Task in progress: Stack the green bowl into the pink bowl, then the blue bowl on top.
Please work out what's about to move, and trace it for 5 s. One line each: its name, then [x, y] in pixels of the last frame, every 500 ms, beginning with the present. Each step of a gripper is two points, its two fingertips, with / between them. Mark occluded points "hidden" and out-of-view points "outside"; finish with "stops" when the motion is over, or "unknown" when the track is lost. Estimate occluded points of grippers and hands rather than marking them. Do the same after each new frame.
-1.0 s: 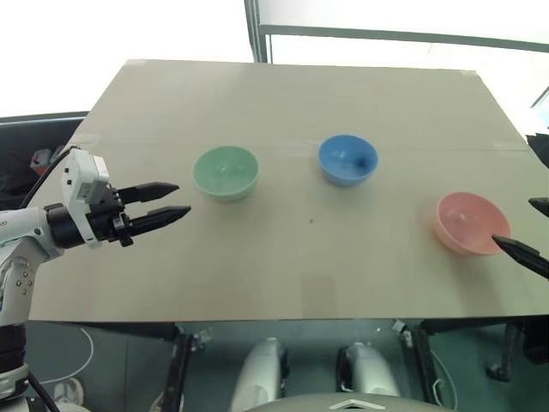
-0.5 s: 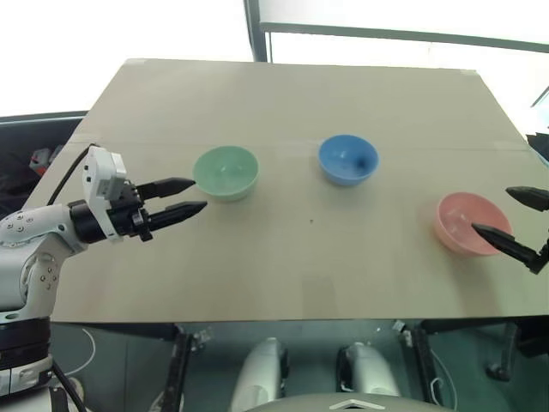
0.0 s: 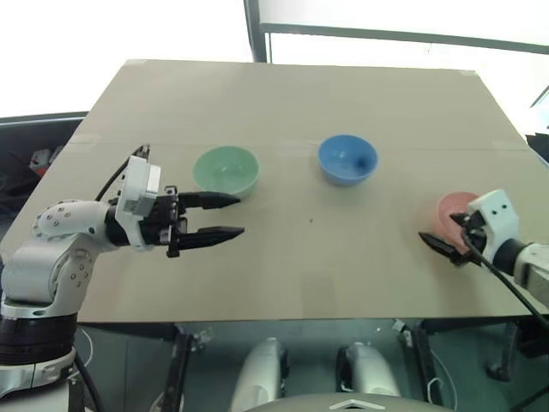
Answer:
pink bowl: [472, 224] [445, 211] [364, 207] [345, 207] stops
green bowl: [226, 173] [226, 173] [226, 173] [226, 173] [226, 173] [226, 173] [226, 169] [227, 161] [279, 160] [347, 202] [344, 204]
left gripper: [241, 200]/[245, 229] [248, 201]/[251, 230] [243, 197]/[249, 223] [248, 189]/[255, 209] [261, 180]/[266, 193] [275, 172]/[277, 177] [260, 170]/[264, 180] [243, 175]/[249, 186] [291, 174]/[295, 190] [340, 184]/[340, 213] [287, 159]/[302, 184]
right gripper: [449, 215]/[418, 233] [426, 215]/[408, 223] [352, 216]/[341, 235] [348, 203]/[332, 232] [368, 188]/[347, 218] [388, 172]/[362, 205] [394, 169]/[366, 202] [393, 168]/[365, 203] [402, 176]/[375, 210] [423, 169]/[394, 202] [404, 141]/[388, 176]

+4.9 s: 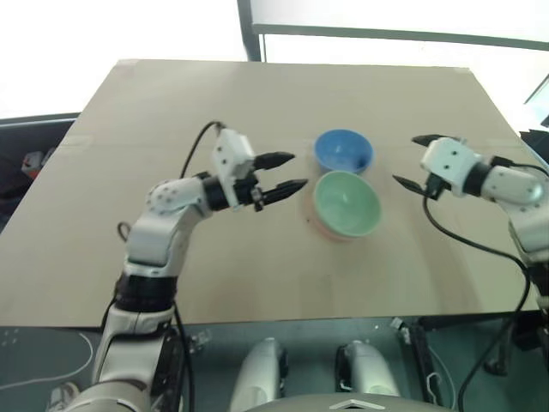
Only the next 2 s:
blue bowl: [343, 154] [342, 154] [346, 152] [363, 113] [352, 168]
left gripper: [295, 155]/[309, 180] [255, 173]/[276, 199] [237, 183]/[262, 211] [241, 180]/[266, 209] [243, 176]/[268, 204]
right gripper: [411, 139]/[392, 176] [375, 150]/[372, 177] [358, 164]/[362, 176] [366, 143]/[362, 151] [357, 183]/[357, 199]

